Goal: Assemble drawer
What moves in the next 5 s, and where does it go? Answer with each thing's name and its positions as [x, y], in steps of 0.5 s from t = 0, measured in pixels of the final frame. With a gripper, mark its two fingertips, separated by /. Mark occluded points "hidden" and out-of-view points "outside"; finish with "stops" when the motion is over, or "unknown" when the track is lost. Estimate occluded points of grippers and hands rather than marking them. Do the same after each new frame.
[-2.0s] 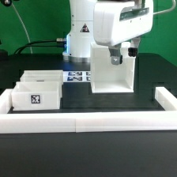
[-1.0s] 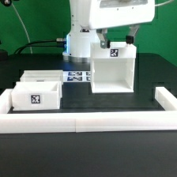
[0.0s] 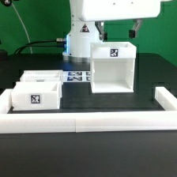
white drawer housing: [113, 67] [113, 67] [113, 67] [111, 67] [109, 67] [112, 70] [119, 78] [128, 84] [133, 87] [133, 85] [131, 85]
gripper: [107, 39]/[130, 37] [114, 41]/[138, 40] [118, 49]/[141, 48] [127, 49]/[131, 48] [128, 49]/[130, 49] [130, 49]/[131, 49] [139, 56]/[140, 55] [150, 62]/[152, 61] [157, 64]/[159, 64] stops

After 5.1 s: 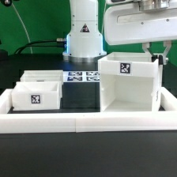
white drawer housing: [131, 84] [133, 84] [137, 84] [141, 84] [145, 85] [146, 86] [148, 87] stops
gripper: [157, 64]/[159, 64] [155, 65]/[156, 65] [153, 65]/[154, 65] [150, 66]/[151, 66] [150, 66]/[151, 66] [152, 67]/[152, 68] [155, 68]/[155, 69] [154, 70]/[155, 70] [152, 69]/[159, 71] [149, 67]/[166, 71] [139, 44]/[164, 46]

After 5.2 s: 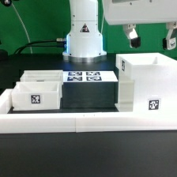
gripper: [138, 47]/[165, 48] [117, 52]/[151, 50] [94, 54]/[127, 49] [81, 55]/[113, 52] [52, 66]/[82, 64] [49, 73]/[78, 72] [42, 77]/[71, 76] [43, 89]/[70, 88] [42, 96]/[69, 95] [50, 97]/[66, 96] [57, 96]/[59, 96]

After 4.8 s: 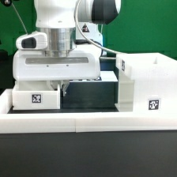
white drawer tray with knob: [37, 95] [37, 95] [42, 90] [45, 91] [55, 95] [65, 97] [72, 98] [82, 99] [87, 100] [90, 100] [91, 101]
gripper: [56, 96]/[60, 96] [57, 96]/[59, 96] [60, 90]/[62, 90] [60, 89]/[62, 89] [66, 92]/[67, 91] [65, 92]/[66, 92] [69, 92]/[69, 91] [81, 93]/[81, 92] [83, 94]/[83, 94] [85, 95]/[85, 95] [84, 97]/[84, 96]

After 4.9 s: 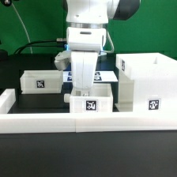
white drawer tray with knob: [91, 101] [94, 101] [101, 100] [103, 101] [103, 101] [106, 101] [108, 102] [109, 102] stops
gripper: [84, 97]/[84, 96] [88, 97]/[88, 96] [89, 97]/[89, 96] [91, 97]/[91, 96] [92, 96]/[92, 96] [95, 97]/[95, 96] [97, 97]/[96, 96] [99, 98]/[99, 97] [101, 98]/[101, 97] [102, 98]/[102, 97] [100, 98]/[100, 97]

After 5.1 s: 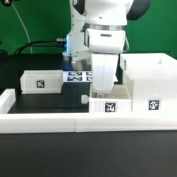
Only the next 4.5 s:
white drawer tray with knob: [110, 103] [110, 103] [111, 103] [112, 103] [114, 103] stops
gripper: [100, 98]/[100, 97] [101, 98]/[101, 97] [97, 98]/[97, 98] [97, 99]/[97, 98] [103, 98]/[103, 98] [103, 99]/[103, 98] [102, 89]/[101, 80] [84, 89]/[84, 80] [75, 97]/[74, 87] [68, 103]/[68, 91]

